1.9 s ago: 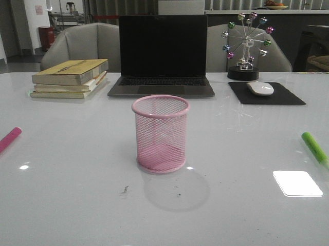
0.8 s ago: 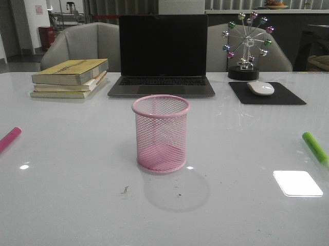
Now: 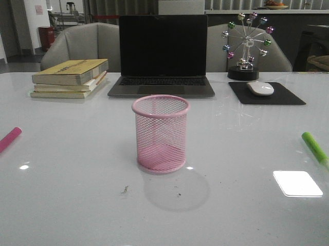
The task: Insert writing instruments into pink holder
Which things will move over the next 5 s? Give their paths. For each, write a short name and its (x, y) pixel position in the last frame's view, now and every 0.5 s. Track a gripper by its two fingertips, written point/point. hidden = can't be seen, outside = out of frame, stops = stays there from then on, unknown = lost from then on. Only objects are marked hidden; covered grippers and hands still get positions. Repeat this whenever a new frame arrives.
green marker pen: (318, 151) (318, 151) (318, 151) (318, 151) (318, 151) (315, 125) (278, 68) (192, 40) (161, 82) (158, 107) (159, 124)
robot's right gripper: outside outside outside (302, 135)/outside (294, 146)/(324, 147) (302, 146)/(318, 146) (254, 36)/(270, 35) outside (146, 55)/(161, 54) (143, 66)/(170, 62) outside

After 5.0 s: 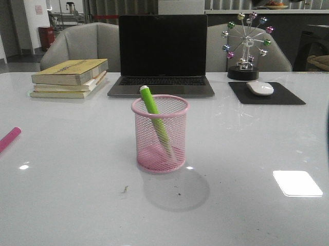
pink marker pen: (5, 142) (5, 142) (5, 142) (5, 142) (5, 142) (4, 143) (2, 143) (46, 123) (100, 98) (154, 74) (165, 97)
robot's left gripper: outside outside outside outside/(10, 128) outside/(25, 136) outside/(22, 136) (3, 139)/(16, 139) (16, 85)/(27, 85) outside (170, 26)/(182, 26) (168, 67)/(190, 69)

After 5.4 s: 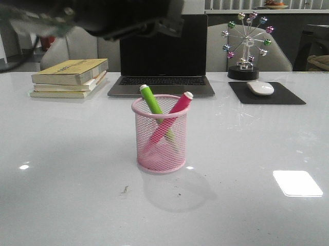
robot's left gripper: (152, 28)/(179, 29) outside outside outside outside outside outside outside stops

